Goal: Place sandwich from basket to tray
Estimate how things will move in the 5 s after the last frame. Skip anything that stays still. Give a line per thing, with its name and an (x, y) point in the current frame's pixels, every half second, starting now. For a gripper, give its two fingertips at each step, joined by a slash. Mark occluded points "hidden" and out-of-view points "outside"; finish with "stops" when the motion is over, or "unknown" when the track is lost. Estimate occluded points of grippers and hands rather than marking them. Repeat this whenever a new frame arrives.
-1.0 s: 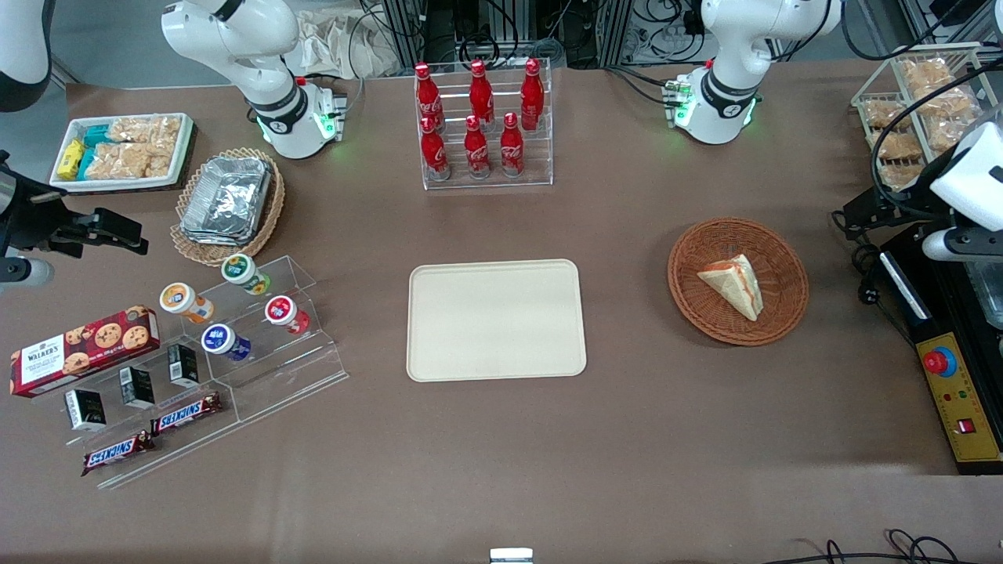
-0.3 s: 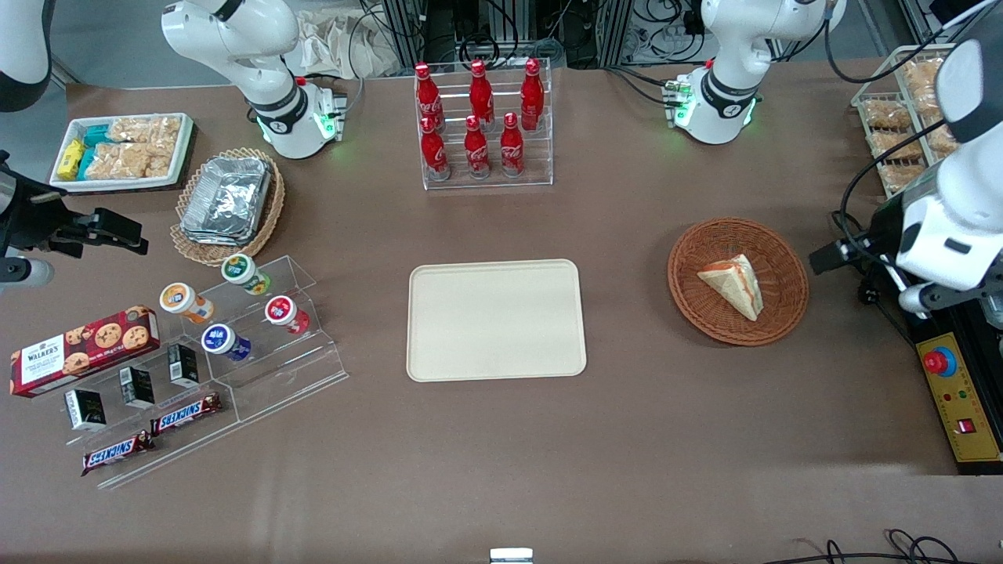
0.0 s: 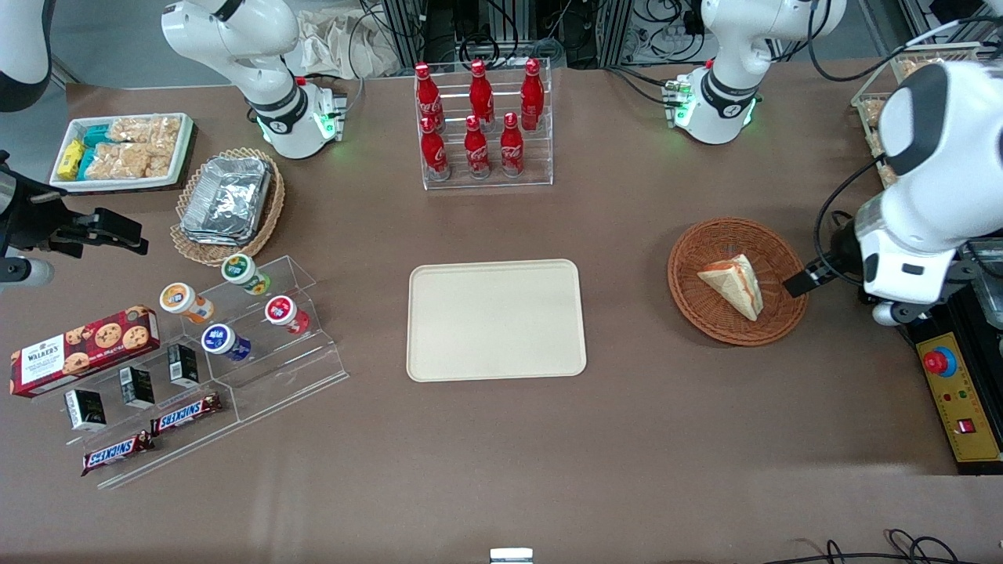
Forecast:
triangular wrapped sandwich: (733, 285) (733, 285) (733, 285) (733, 285) (731, 285) (735, 281) (741, 266) (727, 243) (671, 232) (600, 276) (565, 317)
gripper: (790, 290)/(835, 261) (752, 292)/(776, 257) (736, 301)/(753, 267) (730, 298)/(745, 269) (737, 298)/(741, 290) (743, 292)/(744, 291) (749, 281)/(750, 280) (755, 244)/(756, 243) (676, 208)/(677, 207) (584, 247)/(585, 246) (545, 305)/(546, 305)

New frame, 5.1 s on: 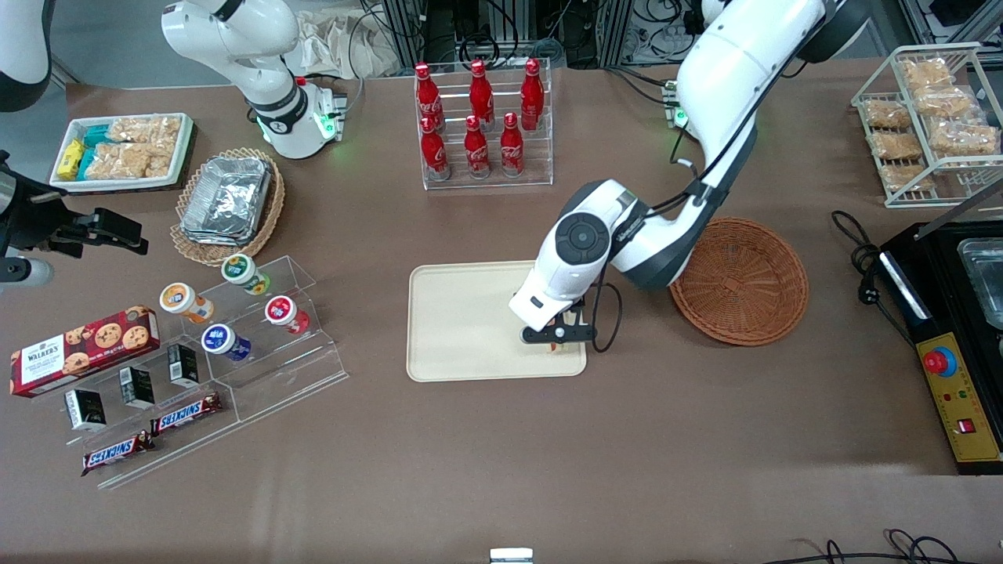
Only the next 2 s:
gripper: (541, 312)/(542, 312) (539, 318)/(542, 318) (518, 316)/(552, 317) (536, 286)/(591, 285) (675, 246)/(740, 236)

